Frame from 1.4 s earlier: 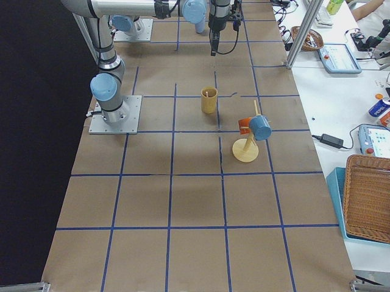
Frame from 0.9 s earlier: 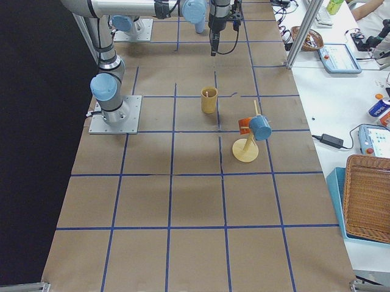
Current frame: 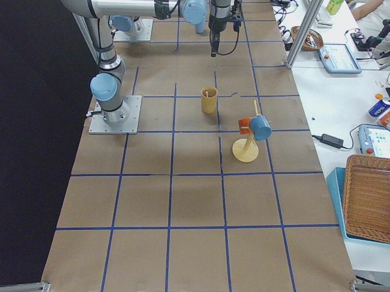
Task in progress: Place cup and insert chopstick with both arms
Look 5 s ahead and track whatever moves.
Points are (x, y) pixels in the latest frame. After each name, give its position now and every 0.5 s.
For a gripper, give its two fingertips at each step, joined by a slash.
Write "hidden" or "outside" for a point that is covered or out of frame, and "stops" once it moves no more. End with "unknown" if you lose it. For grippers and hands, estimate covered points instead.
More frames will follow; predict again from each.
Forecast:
robot's right gripper: (213, 44)/(213, 56) (214, 44)/(213, 57) (213, 46)/(214, 58) (211, 50)/(217, 62) (209, 57)/(219, 68) (207, 74)/(220, 84) (207, 79)/(220, 89) (202, 86)/(216, 96) (202, 91)/(216, 100) (205, 93)/(214, 99) (207, 97)/(210, 100)

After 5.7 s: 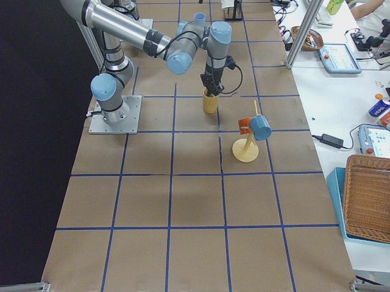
light blue cup: (200, 23) hidden hidden (201, 23) (203, 23) (205, 23) (211, 29) hidden hidden hidden (216, 58)
pink chopstick: hidden (215, 94) (215, 85) (215, 79) (215, 77) (215, 75) (216, 76) (216, 77) (215, 78) (216, 77) (219, 74)
robot's left gripper: outside/(201, 0) (197, 8)/(197, 16) (199, 16)/(199, 23) (196, 20)/(196, 27) (197, 23)/(197, 25) (201, 22)/(201, 23) (211, 27)/(211, 27) (216, 46)/(216, 46) (215, 56)/(215, 56) (214, 53)/(215, 57) (210, 30)/(212, 38)
robot's right gripper: (209, 96)/(209, 97) (210, 91)/(210, 91) (210, 83)/(211, 84) (210, 74)/(211, 74) (210, 70)/(211, 70) (210, 71)/(211, 71) (211, 71)/(212, 72) (211, 72)/(212, 73) (211, 73)/(212, 74) (212, 74)/(213, 74) (214, 70)/(215, 71)

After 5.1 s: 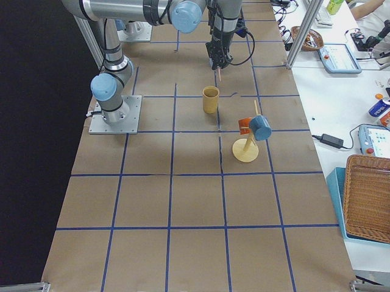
pink chopstick: (219, 73) (220, 58) (218, 51) (216, 46) (214, 41) (214, 41) (214, 43) (213, 47) (211, 51) stops
robot's left gripper: (208, 23)/(210, 31) outside/(203, 6) outside/(204, 1) outside stops
robot's right gripper: (214, 69)/(215, 69) (214, 53)/(215, 53) (209, 35)/(210, 35) (204, 30)/(205, 30) (206, 32)/(206, 33) (209, 36)/(209, 37) (209, 39)/(209, 39) (208, 38)/(209, 39) (210, 32)/(216, 39) (216, 33)/(223, 42) (211, 40)/(215, 52)

